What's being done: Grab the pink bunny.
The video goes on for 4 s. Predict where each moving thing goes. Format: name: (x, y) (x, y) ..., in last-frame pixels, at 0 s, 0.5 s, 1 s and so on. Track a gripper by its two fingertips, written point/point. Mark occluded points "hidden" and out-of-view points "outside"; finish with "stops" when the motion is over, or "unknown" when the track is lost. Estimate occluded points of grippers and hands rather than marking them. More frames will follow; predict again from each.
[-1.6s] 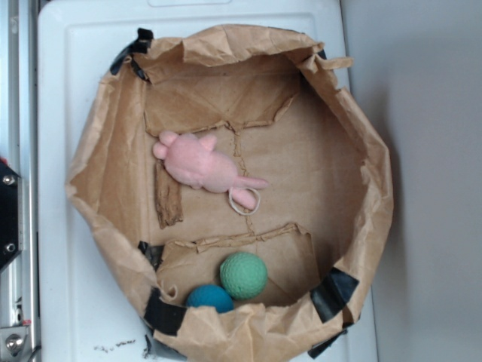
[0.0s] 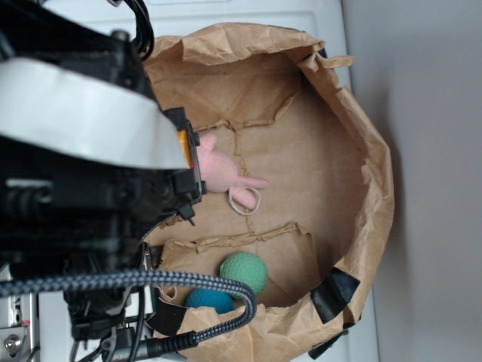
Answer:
black robot gripper: (136, 132)/(143, 222) (121, 115)/(129, 208) (137, 103)/(142, 197) (186, 99)/(186, 193) (192, 102)/(192, 196) (212, 110)/(212, 199) (222, 113)/(222, 192) (203, 124)/(204, 193) (185, 146)/(188, 193)

